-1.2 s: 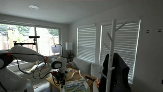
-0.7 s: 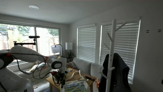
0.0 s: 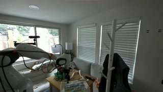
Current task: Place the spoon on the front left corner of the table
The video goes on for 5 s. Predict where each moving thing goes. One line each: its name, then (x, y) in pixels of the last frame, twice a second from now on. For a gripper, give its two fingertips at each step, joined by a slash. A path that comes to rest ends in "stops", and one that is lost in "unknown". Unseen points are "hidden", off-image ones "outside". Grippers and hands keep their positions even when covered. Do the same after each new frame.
gripper: (68, 83)/(65, 79) (79, 81)/(78, 77) (80, 81)/(80, 77) (82, 80)/(81, 76) (82, 81)/(82, 77) (83, 82)/(83, 79) (84, 81)/(84, 80) (84, 80)/(84, 80) (83, 80)/(83, 78) (83, 82)/(83, 78) (83, 81)/(83, 80)

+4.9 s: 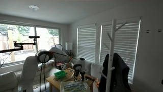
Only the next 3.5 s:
metal spoon: (85, 80) (85, 79) (81, 72) (74, 69) (72, 69) stops
gripper: (83, 81)/(83, 79) (83, 81)/(83, 80) (79, 73)/(79, 72) (73, 70)/(73, 70) (69, 70)/(69, 70) (73, 67)/(72, 67) (71, 68)/(71, 68) (70, 70)/(69, 70)

